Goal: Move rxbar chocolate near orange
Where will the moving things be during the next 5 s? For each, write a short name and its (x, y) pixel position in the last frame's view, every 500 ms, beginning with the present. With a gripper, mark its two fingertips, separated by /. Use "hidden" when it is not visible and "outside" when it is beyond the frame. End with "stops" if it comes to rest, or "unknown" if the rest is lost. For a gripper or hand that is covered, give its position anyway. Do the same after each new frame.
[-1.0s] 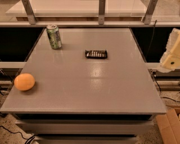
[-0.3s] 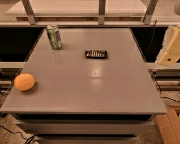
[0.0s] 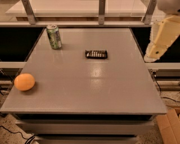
black rxbar chocolate bar: (96, 54) (96, 54) (96, 54) (96, 54) (96, 54) (96, 54) (96, 54) (96, 54) (96, 54) (97, 55) (99, 57)
robot gripper: (148, 60)/(151, 35) (131, 55)/(124, 28) (116, 55)/(103, 25) (109, 59)/(95, 32) (103, 60)/(91, 34) (96, 60)/(86, 37) (93, 63)/(85, 40) (95, 65)/(89, 44) (98, 67)/(92, 47) (98, 65)/(94, 49) (98, 61)/(96, 55)

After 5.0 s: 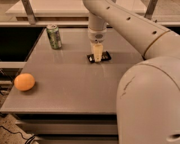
black rxbar chocolate bar: (99, 57) (96, 54) (89, 48) (81, 46) (75, 49) (66, 52) (57, 57) (52, 62) (48, 66) (46, 68) (44, 69)
robot gripper: (98, 61)/(96, 55) (95, 58)/(93, 52) (89, 52)/(86, 46) (82, 50)/(78, 44) (76, 52)/(72, 46) (67, 56)/(62, 50) (58, 60)/(52, 55) (53, 65)/(46, 59) (49, 69)/(42, 64) (48, 71)/(40, 65) (46, 73)/(39, 67)

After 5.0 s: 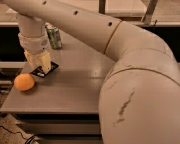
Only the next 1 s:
black rxbar chocolate bar: (44, 69) (41, 69) (40, 72)
orange: (24, 82) (24, 83) (24, 87)
robot gripper: (46, 73)/(39, 67) (46, 72)/(32, 64) (54, 73)/(22, 58)

